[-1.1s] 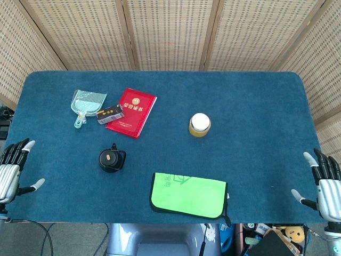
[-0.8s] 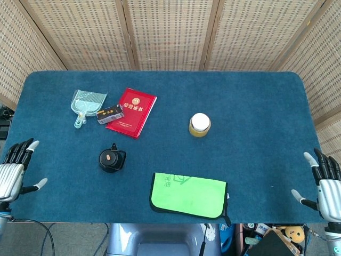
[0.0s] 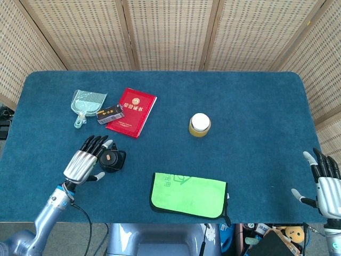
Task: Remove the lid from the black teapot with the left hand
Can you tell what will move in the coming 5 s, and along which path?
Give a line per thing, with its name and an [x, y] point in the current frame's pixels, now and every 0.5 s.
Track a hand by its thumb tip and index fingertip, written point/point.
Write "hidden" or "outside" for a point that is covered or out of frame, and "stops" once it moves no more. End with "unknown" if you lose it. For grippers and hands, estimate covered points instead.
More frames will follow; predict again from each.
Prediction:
black teapot: [112, 159] [112, 159] [115, 156] [115, 153] stops
round black teapot lid: [108, 158] hidden hidden hidden [111, 151] [111, 151] [111, 151] [111, 151] [111, 151] [107, 149] [87, 145]
left hand: [104, 173]/[112, 140] [119, 170]/[129, 138] [126, 160]/[135, 129] [126, 153]/[132, 120] [113, 154]/[120, 123] [106, 157]/[112, 141] [106, 152]/[110, 145] [109, 153]/[112, 147] [110, 153]/[113, 148] [106, 150]/[108, 146] [86, 146]/[87, 142]

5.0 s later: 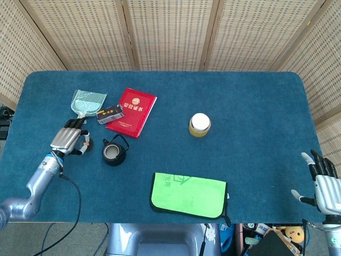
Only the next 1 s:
round black teapot lid: [87, 145] [93, 153] [93, 153]
left hand: [86, 146]/[87, 142] [92, 155]/[96, 133] [66, 148]/[60, 111]

